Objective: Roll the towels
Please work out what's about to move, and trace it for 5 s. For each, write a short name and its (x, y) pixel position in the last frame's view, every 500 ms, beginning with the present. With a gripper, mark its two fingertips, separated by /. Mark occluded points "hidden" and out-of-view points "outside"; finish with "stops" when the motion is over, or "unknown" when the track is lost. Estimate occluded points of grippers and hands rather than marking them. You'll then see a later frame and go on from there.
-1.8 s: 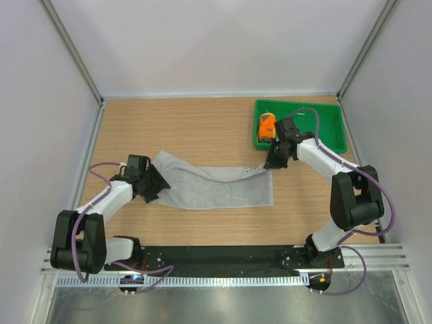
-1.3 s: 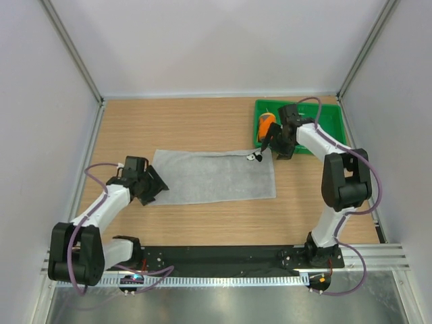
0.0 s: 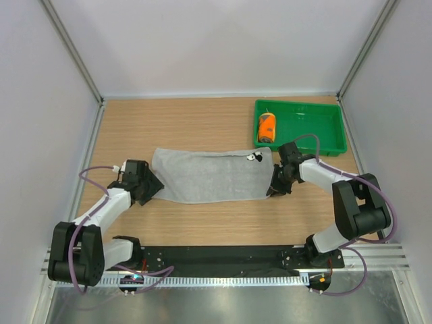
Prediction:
grey towel with panda print: (212, 176) (212, 176) (212, 176) (212, 176) (212, 176) (213, 179) (213, 188) (212, 188) (211, 184) stops
robot's left gripper: (152, 197)/(162, 187) (156, 194)/(156, 194) (145, 200)/(160, 186) (150, 198)/(158, 192) (154, 194)/(154, 194) (147, 184)/(147, 184) (143, 190)/(143, 190) (147, 185)/(147, 185) (149, 170)/(149, 170) (143, 169)/(155, 162) (130, 164)/(150, 151)
robot's right gripper: (268, 194)/(270, 195) (266, 194)/(267, 194) (267, 188)/(268, 189) (266, 189)/(267, 189) (265, 190)/(266, 190) (271, 191)/(272, 191) (274, 199)/(275, 199) (266, 187)/(267, 187) (268, 176)/(269, 177) (260, 165)/(275, 174) (271, 176)/(287, 184)

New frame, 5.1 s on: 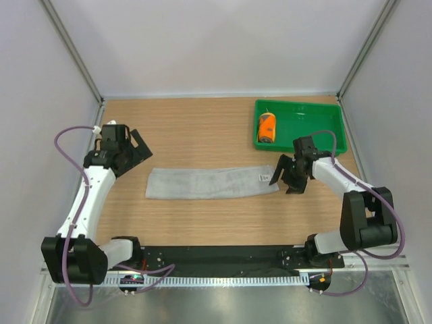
grey towel with panda print: (211, 183) (211, 183) (208, 183) (201, 183) (193, 182) (187, 183) (186, 184) (186, 184) (186, 184) (187, 184) (190, 182)
robot's left gripper: (130, 167)/(149, 154) (129, 182)/(150, 171) (131, 182)/(151, 172) (134, 182)/(154, 173) (132, 181)/(153, 171) (129, 180)/(150, 170) (123, 181)/(144, 170) (125, 181)/(146, 171) (156, 187)/(176, 182) (159, 200)/(180, 192) (160, 190)/(179, 182)
robot's right gripper: (271, 183)/(287, 192) (272, 189)/(279, 192) (280, 182)/(280, 182) (240, 164)/(240, 164) (196, 162)/(196, 162) (178, 169)/(178, 169) (149, 196)/(170, 193) (167, 169)/(187, 169) (212, 163)/(226, 166) (215, 174)/(223, 175) (226, 186)/(232, 187)

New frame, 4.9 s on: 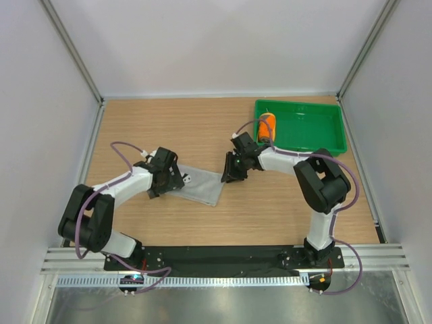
grey towel with panda print: (190, 183) (191, 180) (191, 179) (191, 179) (191, 179) (191, 179) (191, 179) (192, 180) (200, 186) stops
robot's left gripper: (160, 194)/(179, 186) (159, 178)/(179, 172) (190, 184)/(205, 188) (207, 195)/(218, 200) (205, 200)/(213, 204) (208, 201)/(212, 203) (208, 201)/(210, 202) (208, 203)/(209, 204) (213, 209)/(213, 209) (220, 202)/(221, 202) (210, 200)/(211, 200)
robot's right gripper: (222, 181)/(227, 182) (230, 187)/(245, 189) (231, 175)/(246, 178) (252, 183)/(268, 187) (253, 183)/(268, 186) (236, 182)/(248, 187) (219, 181)/(228, 185) (223, 181)/(223, 182) (241, 177)/(258, 182) (245, 177)/(258, 179) (230, 183)/(233, 183)

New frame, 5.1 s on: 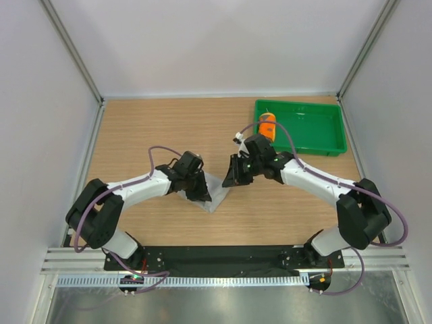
grey towel with panda print: (198, 187) (197, 189) (194, 190) (193, 190) (192, 191) (190, 191) (190, 193) (201, 196) (210, 199) (212, 201) (214, 201)
robot's left gripper: (209, 200)/(211, 199) (205, 203)/(208, 202) (191, 205)/(203, 202) (198, 195)/(213, 199) (205, 198)/(219, 204) (202, 201)/(215, 207) (205, 201)/(208, 202) (209, 203)/(211, 204) (223, 217)/(225, 218) (224, 219)/(226, 221) (222, 222)/(224, 224)
robot's right gripper: (223, 185)/(225, 185) (217, 193)/(219, 193) (213, 192)/(214, 192) (206, 189)/(214, 190) (204, 188)/(213, 189) (203, 187)/(211, 188) (201, 180)/(209, 182) (212, 155)/(221, 158) (242, 179)/(255, 182) (237, 194)/(251, 198) (236, 198)/(238, 198)

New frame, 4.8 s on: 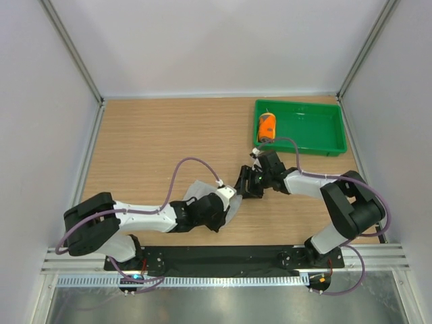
robot's left gripper: (223, 221)/(225, 222) (217, 221)/(225, 227) (223, 220)/(237, 235) (223, 216)/(235, 232) (228, 222)/(230, 224) (225, 228)/(226, 229) (227, 223)/(228, 223) (221, 224)/(222, 224) (216, 218)/(217, 218) (214, 219)/(215, 218) (211, 219)/(215, 216)
robot's right gripper: (232, 194)/(241, 197) (243, 200)/(244, 200) (249, 198)/(249, 198) (247, 196)/(248, 196) (246, 197)/(247, 197) (243, 197)/(255, 198) (244, 180)/(261, 182) (240, 187)/(255, 190) (227, 200)/(240, 202) (217, 198)/(229, 201) (218, 200)/(222, 201)

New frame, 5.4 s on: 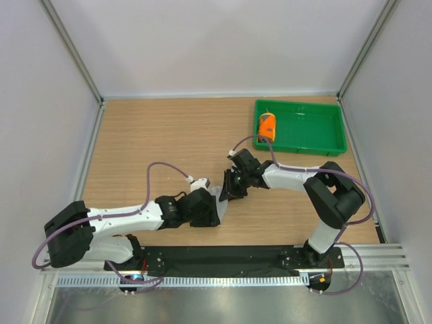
robot's left gripper: (208, 221)/(219, 221) (217, 214)/(231, 221) (221, 213)/(234, 221) (222, 215)/(233, 222) (222, 219)/(228, 223) (219, 222)/(222, 224) (225, 225)/(228, 227) (217, 217)/(220, 217) (212, 220)/(214, 218) (206, 218)/(208, 216) (203, 219)/(208, 216)
robot's right gripper: (221, 199)/(225, 200) (224, 201)/(228, 201) (226, 202)/(230, 202) (226, 202)/(230, 202) (226, 203)/(230, 203) (226, 201)/(239, 201) (241, 173)/(256, 176) (243, 185)/(258, 189) (224, 201)/(237, 204) (214, 204)/(226, 207) (211, 206)/(216, 207)

